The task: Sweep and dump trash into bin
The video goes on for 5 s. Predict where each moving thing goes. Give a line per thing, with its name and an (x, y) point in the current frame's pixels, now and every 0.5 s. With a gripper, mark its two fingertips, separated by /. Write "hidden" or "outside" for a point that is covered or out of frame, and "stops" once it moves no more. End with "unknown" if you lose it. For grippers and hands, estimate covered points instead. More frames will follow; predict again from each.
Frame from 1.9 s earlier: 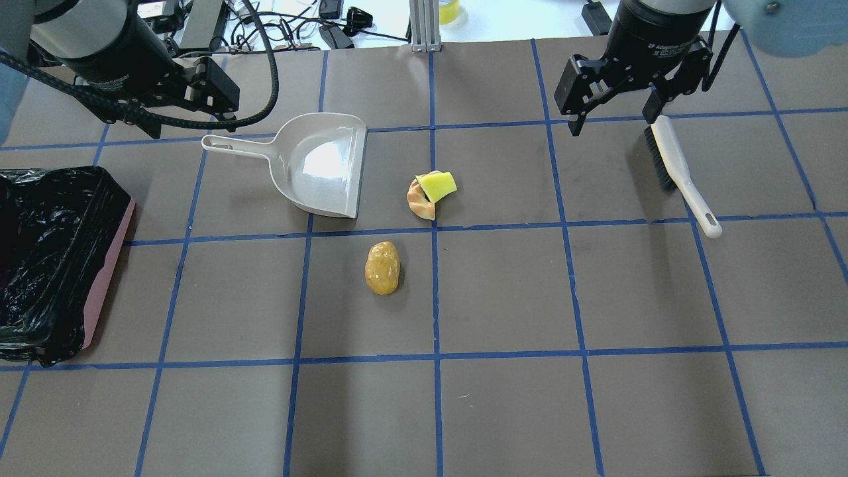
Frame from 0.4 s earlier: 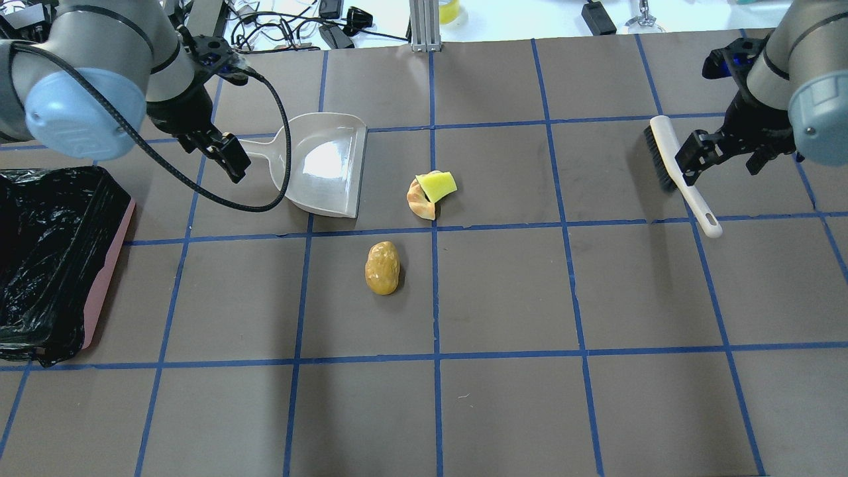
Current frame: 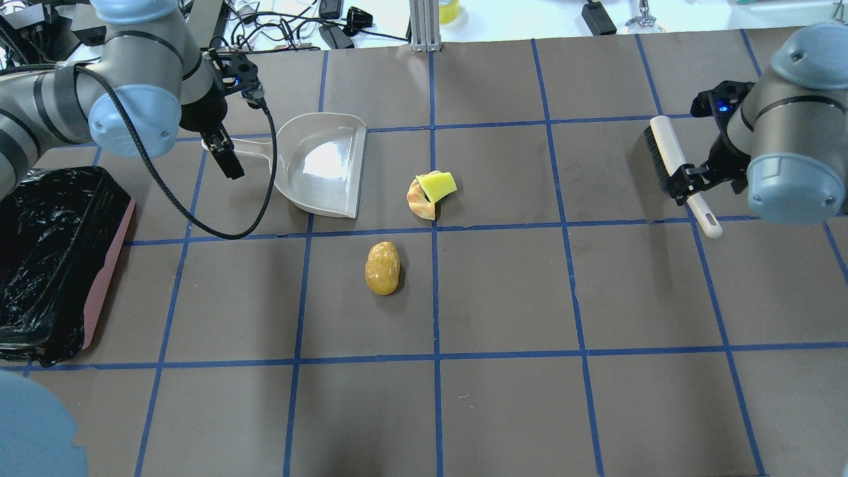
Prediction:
white hand brush with black bristles: (678, 170) (678, 170) (678, 170) (678, 170) (677, 171) (682, 162) (673, 140) (620, 118) (553, 131) (501, 149) (476, 165)
robot's left gripper: (221, 138)/(240, 176) (236, 128)/(237, 168) (248, 134)/(245, 174) (242, 139)/(240, 178) (242, 142)/(241, 171) (242, 147)/(241, 161) (241, 145)/(241, 159) (244, 151)/(243, 165) stops
robot's right gripper: (680, 199)/(733, 189) (674, 207)/(723, 195) (677, 204)/(721, 196) (681, 205)/(721, 200) (690, 207)/(705, 206) (693, 201)/(707, 200) (685, 175)/(700, 175) (631, 154)/(646, 153) (533, 162)/(549, 163) (481, 189)/(496, 191) (446, 218)/(460, 221)

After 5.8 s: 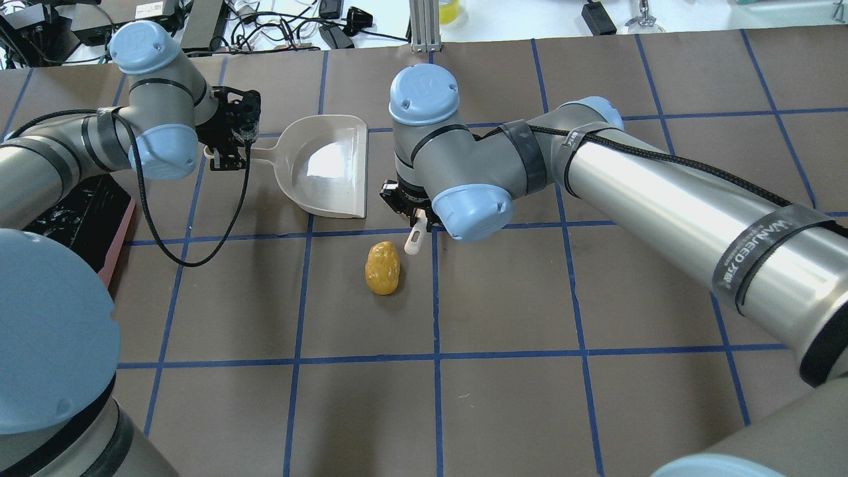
white dustpan: (309, 164) (309, 164) (309, 164) (309, 164) (308, 164) (306, 162) (299, 200) (297, 244) (299, 263) stops
white hand brush with black bristles: (435, 189) (410, 185) (386, 180) (362, 176) (346, 172) (377, 167) (416, 209) (443, 258) (421, 284) (385, 291) (347, 286)
yellow sponge piece: hidden hidden hidden hidden hidden (327, 175) (319, 214) (316, 257) (319, 276) (316, 280) (309, 276)
small croissant: hidden hidden (337, 199) (331, 198) (321, 197) (324, 195) (313, 236) (306, 282) (310, 301) stops
yellow-brown potato: (383, 268) (383, 268) (383, 268) (383, 268) (383, 268) (383, 268) (383, 268) (383, 268) (378, 268) (355, 256) (322, 237)
robot's left gripper: (247, 154)/(245, 168) (247, 154)/(245, 168) (246, 154)/(245, 168) (246, 154)/(245, 168) (246, 154)/(245, 168) (245, 151)/(244, 166) (231, 172)/(228, 187) (229, 226)/(224, 242) (230, 250)/(226, 267) stops
robot's right gripper: (415, 223)/(429, 227) (389, 212)/(402, 216) (361, 212)/(374, 217) (328, 203)/(341, 209) (329, 203)/(342, 209) (364, 201)/(378, 204) (401, 222)/(416, 225) (433, 289)/(449, 292) (415, 316)/(431, 320) (371, 315)/(386, 319) (330, 311)/(345, 317)

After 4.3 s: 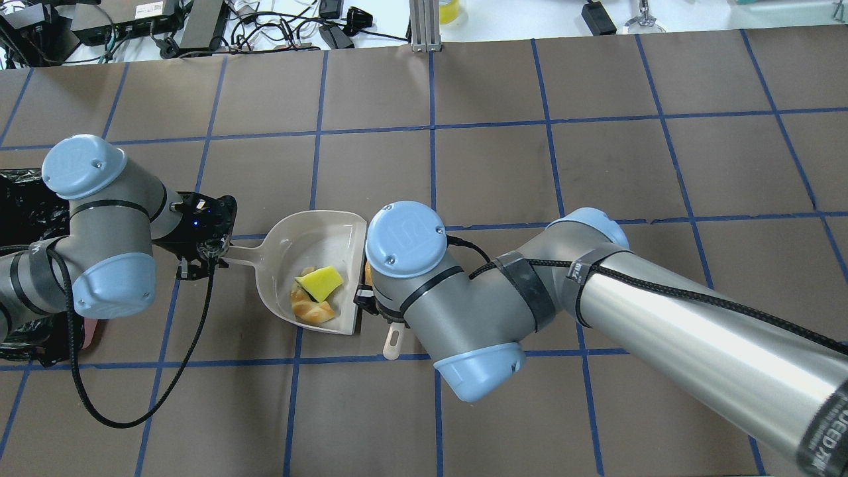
white dustpan: (299, 269) (299, 264) (299, 264) (299, 262) (274, 215) (253, 185) (153, 182) (101, 203) (54, 227) (7, 251) (1, 236)
white hand brush with black bristles: (404, 293) (356, 289) (341, 280) (380, 234) (486, 166) (546, 136) (684, 123) (691, 132) (684, 143) (677, 153) (679, 160)
yellow sponge piece: (321, 282) (310, 276) hidden (313, 273) (287, 226) (266, 199) (164, 194) hidden hidden hidden hidden
small croissant: (311, 307) (305, 301) (306, 301) (311, 298) (284, 253) (265, 225) (167, 223) hidden hidden hidden hidden
yellow-brown potato: (375, 268) (327, 240) hidden (334, 229) (310, 182) (290, 151) (187, 145) (126, 169) (68, 196) (11, 223) (38, 220)
robot's left gripper: (230, 250)/(227, 267) (233, 247)/(230, 264) (234, 248)/(231, 265) (235, 246)/(232, 263) (207, 203)/(205, 220) (148, 166)/(147, 184) (72, 182)/(71, 200) outside outside outside outside
robot's right gripper: (392, 318)/(406, 322) (342, 312)/(357, 317) (325, 304)/(340, 309) (363, 266)/(378, 269) (471, 201)/(488, 202) (616, 158)/(633, 157) (705, 156)/(722, 155) (698, 174)/(713, 173) (689, 190)/(704, 189) stops

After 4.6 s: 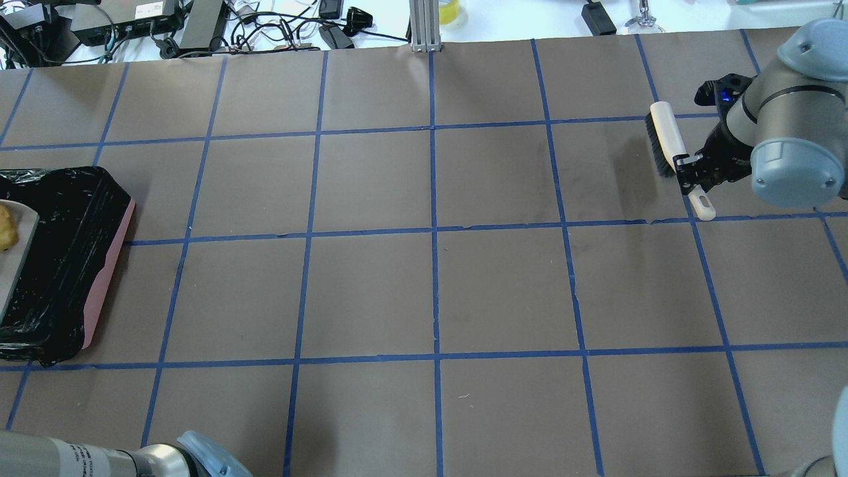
white dustpan: (0, 254) (1, 233) (3, 210) (20, 157) (103, 105) (187, 114) (228, 134) (269, 154) (291, 163) stops
white hand brush with black bristles: (676, 155) (679, 160) (682, 166) (681, 171) (681, 177) (680, 184) stops
yellow-brown potato: (3, 227) (44, 219) (83, 212) stops
robot's left gripper: outside outside outside outside (16, 71)/(15, 91) (145, 112)/(144, 129) (208, 138)/(206, 153) (223, 149)/(221, 164) (230, 151)/(227, 165) (232, 152)/(230, 168) (232, 127)/(234, 167)
robot's right gripper: (685, 190)/(699, 189) (691, 194)/(705, 194) (691, 200)/(705, 200) (689, 206)/(703, 206) (687, 207)/(707, 207) (679, 200)/(722, 199) (693, 162)/(743, 160) (661, 121)/(720, 116) (606, 115)/(670, 109) (585, 123)/(654, 116) (573, 136)/(644, 128)

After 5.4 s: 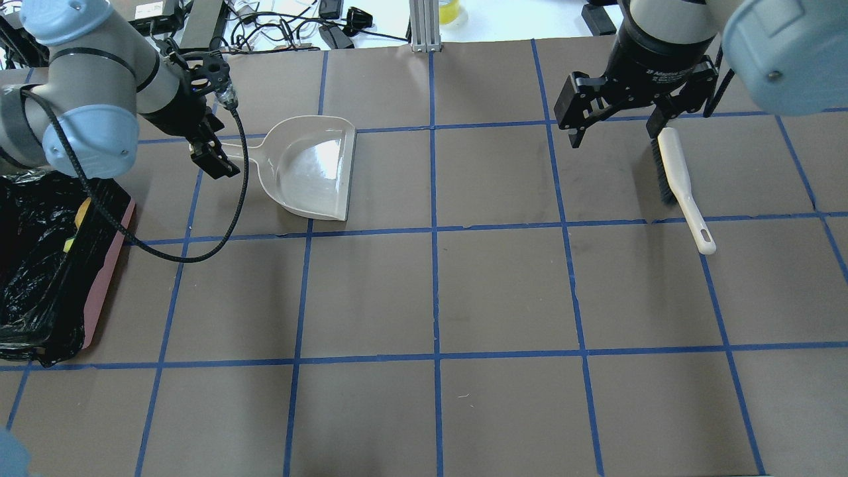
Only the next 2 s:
robot's left gripper: (223, 133)/(237, 173) (186, 172)/(220, 209) (152, 167)/(211, 175) (181, 140)/(249, 136) (196, 146)/(265, 144)

